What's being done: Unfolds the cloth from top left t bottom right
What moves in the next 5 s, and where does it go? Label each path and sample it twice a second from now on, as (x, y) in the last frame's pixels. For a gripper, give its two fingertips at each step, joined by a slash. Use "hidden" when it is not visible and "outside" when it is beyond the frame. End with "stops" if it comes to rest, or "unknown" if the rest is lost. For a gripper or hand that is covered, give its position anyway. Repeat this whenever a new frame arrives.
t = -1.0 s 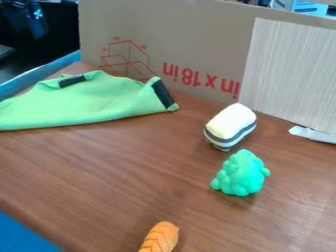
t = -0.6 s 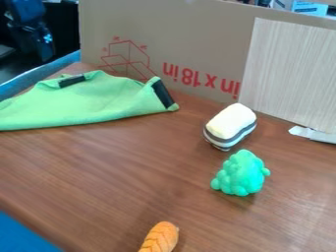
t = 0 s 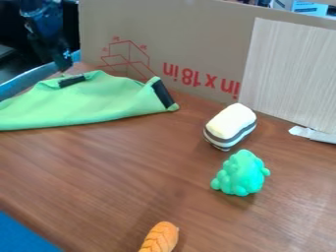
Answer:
green cloth: (86, 102) (86, 102) (86, 102) (86, 102) (86, 102) (86, 102) (86, 101) (84, 100) (78, 97) (73, 94) (79, 100)
black robot gripper: (66, 70)/(46, 61) (72, 84)/(51, 71) (77, 86)/(57, 73) (73, 84)/(67, 80) (75, 81)/(61, 73) (77, 79)/(59, 69) (76, 80)/(65, 74) (72, 80)/(67, 77) (62, 72)/(56, 69) (51, 65)/(46, 62) (48, 96)/(44, 92)

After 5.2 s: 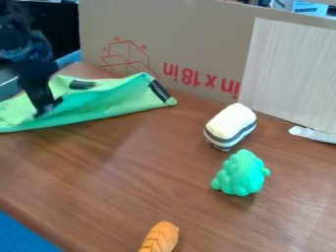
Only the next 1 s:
green cloth: (83, 103) (80, 109) (83, 115)
black robot gripper: (48, 112)/(44, 108) (35, 147)/(31, 140) (19, 148)/(15, 142)

